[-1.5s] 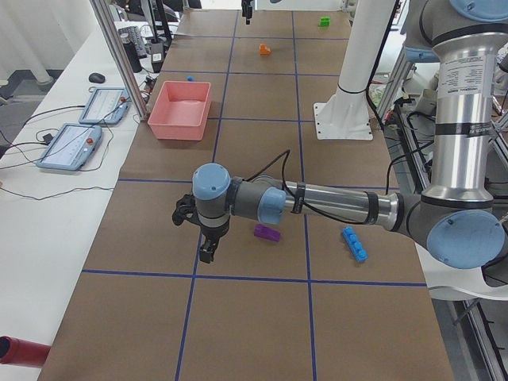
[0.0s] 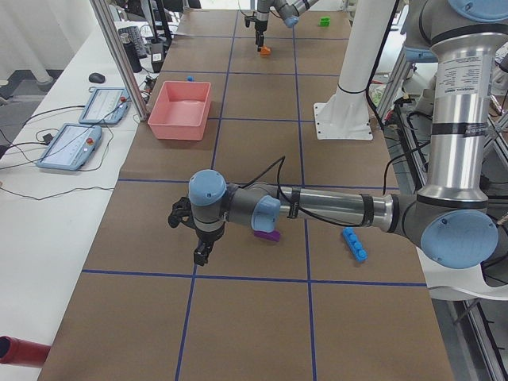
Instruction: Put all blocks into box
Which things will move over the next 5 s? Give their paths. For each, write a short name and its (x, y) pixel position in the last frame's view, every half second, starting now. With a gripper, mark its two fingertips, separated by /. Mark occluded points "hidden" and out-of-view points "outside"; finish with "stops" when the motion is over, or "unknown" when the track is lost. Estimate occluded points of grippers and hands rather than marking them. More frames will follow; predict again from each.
orange block: (264, 49) (265, 50) (266, 52) (260, 54) (245, 57) (229, 62) (208, 72) (196, 84) (192, 97) (188, 110) (188, 110)
robot's left gripper: (205, 261)/(218, 236) (205, 262)/(218, 237) (207, 266)/(219, 241) (208, 267)/(221, 242) (208, 266)/(221, 242) (209, 265)/(221, 241) (209, 265)/(222, 240) (209, 265)/(222, 240) (203, 257)/(217, 233) (207, 238)/(217, 216) (229, 239)/(235, 217)
robot's right gripper: (261, 52)/(259, 45) (264, 54)/(262, 47) (265, 56)/(264, 51) (267, 52)/(266, 50) (249, 58)/(248, 55) (226, 65)/(226, 62) (204, 77)/(204, 73) (189, 86)/(190, 82) (185, 90)/(189, 80) (191, 76)/(194, 66) (203, 57)/(203, 48)

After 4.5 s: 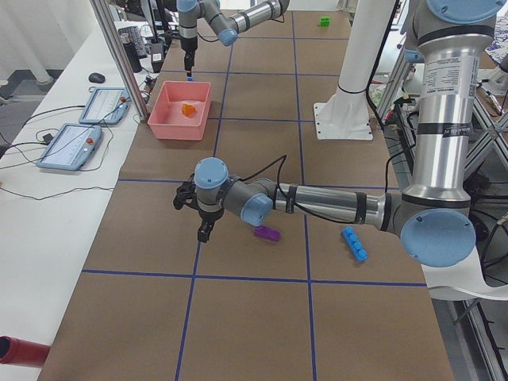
purple block: (267, 233) (267, 233) (267, 233) (267, 233) (266, 229) (266, 226) (236, 176) (210, 136) (197, 128) (183, 121) hidden
robot's left gripper: (206, 238)/(217, 216) (228, 239)/(235, 217) (245, 233)/(252, 213) (255, 232)/(260, 220) (258, 235)/(263, 224) (257, 225)/(261, 219) (232, 183)/(235, 176) (197, 125)/(198, 119) (174, 98)/(174, 92) (176, 98)/(175, 86) (177, 115)/(182, 99)
robot's right gripper: (191, 77)/(194, 67) (203, 57)/(203, 48) (208, 50)/(207, 42) (209, 50)/(208, 42) (209, 50)/(208, 42) (210, 50)/(209, 42) (210, 50)/(209, 42) (206, 50)/(205, 42) (199, 56)/(199, 48) (196, 61)/(196, 53) (191, 70)/(193, 61)

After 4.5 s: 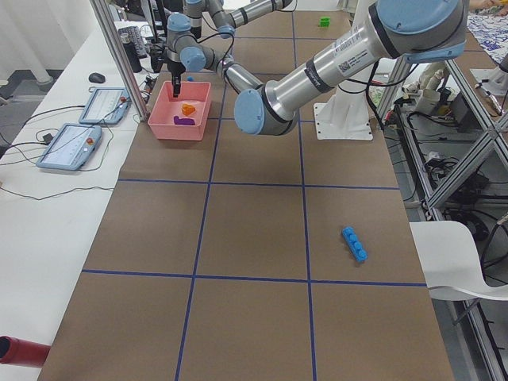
small blue block: (190, 79) hidden hidden hidden hidden (172, 57) (173, 67) (175, 82) (177, 96) stops
robot's left gripper: (176, 98)/(175, 87) (177, 114)/(182, 99) (189, 157)/(199, 139) (193, 162)/(204, 144) (194, 162)/(204, 144) (195, 165)/(206, 147) (197, 167)/(207, 149) (200, 168)/(210, 150) (216, 178)/(225, 159) (245, 203)/(253, 182) (278, 226)/(288, 206)
robot's right gripper: (196, 61)/(196, 53) (191, 69)/(193, 61) (191, 78)/(193, 70) (193, 84)/(194, 76) (193, 83)/(194, 79) (181, 66)/(183, 63) (172, 63)/(175, 60) (177, 76)/(183, 70) (187, 67)/(192, 57) (212, 52)/(213, 43) (235, 42)/(234, 33)

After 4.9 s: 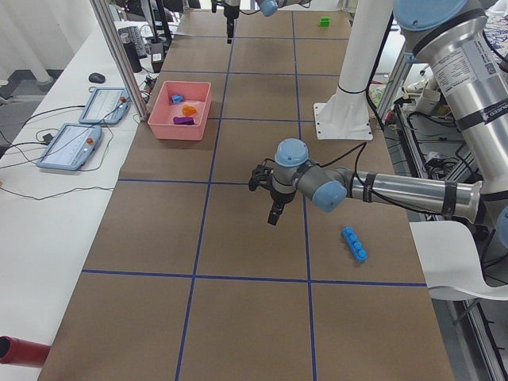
long blue block: (355, 244) (355, 244) (355, 244) (355, 244) (355, 244) (355, 244) (356, 244) (357, 243) (355, 236) (348, 221) (325, 187)
robot's left gripper: (273, 223)/(283, 203) (300, 236)/(312, 218) (320, 243)/(335, 226) (333, 243)/(348, 229) (341, 245)/(357, 232) (351, 246)/(363, 234) (353, 246)/(362, 238) (353, 247)/(362, 239) (354, 245)/(359, 240) (345, 223)/(350, 218) (324, 191)/(327, 185)
robot's right gripper: (231, 44)/(231, 35) (252, 31)/(250, 23) (265, 19)/(262, 11) (268, 15)/(266, 7) (268, 15)/(266, 7) (268, 15)/(266, 7) (268, 15)/(266, 7) (268, 15)/(266, 7) (268, 15)/(265, 7) (268, 15)/(265, 7) (268, 10)/(265, 1)

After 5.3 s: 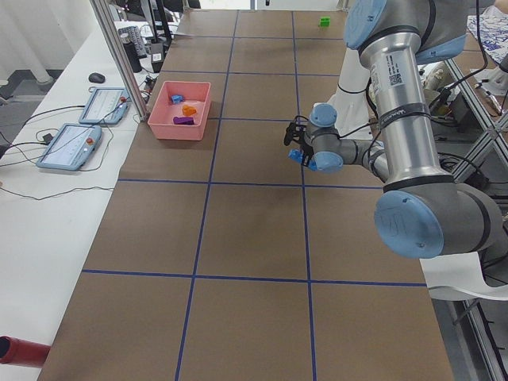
long blue block: (303, 160) (269, 125) (235, 99) (198, 94) (175, 91) hidden hidden hidden hidden hidden hidden
robot's left gripper: (304, 165)/(306, 158) (274, 125)/(276, 118) (233, 101)/(234, 95) (193, 92)/(193, 86) (173, 99)/(173, 93) (176, 102)/(176, 89) (188, 116)/(190, 99) (215, 156)/(223, 139) (213, 202)/(227, 183) (203, 252)/(221, 230) (209, 260)/(227, 237)
robot's right gripper: (270, 6)/outside (272, 2)/outside (273, 2)/outside (278, 3)/outside (283, 3)/outside (287, 4)/outside (295, 6)/outside (307, 9)/(306, 2) (316, 12)/(314, 5) (322, 15)/(320, 9) (327, 18)/(325, 11)

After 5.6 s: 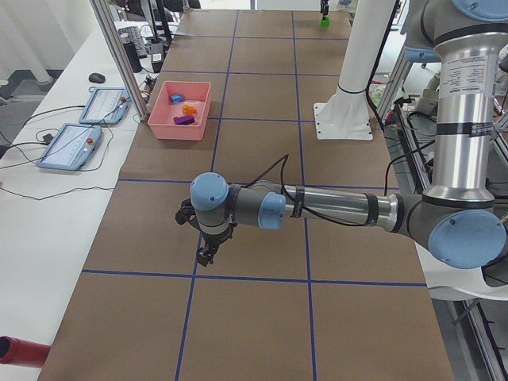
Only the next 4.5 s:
green block: (325, 21) (323, 22) (321, 22) (317, 22) (305, 21) (282, 13) (256, 5) (236, 17) (216, 29) (201, 50)
robot's left gripper: (210, 261)/(228, 238) (210, 260)/(228, 237) (209, 258)/(228, 236) (210, 258)/(228, 236) (210, 259)/(228, 236) (213, 262)/(228, 238) (222, 272)/(233, 246) stops
robot's right gripper: (327, 20)/(325, 14) (327, 22)/(325, 16) (326, 22)/(325, 19) (321, 22)/(320, 20) (308, 22)/(307, 19) (285, 14)/(285, 12) (256, 3)/(256, 1) (233, 8)/(234, 5) (215, 29)/(216, 27) (200, 49)/(202, 47)

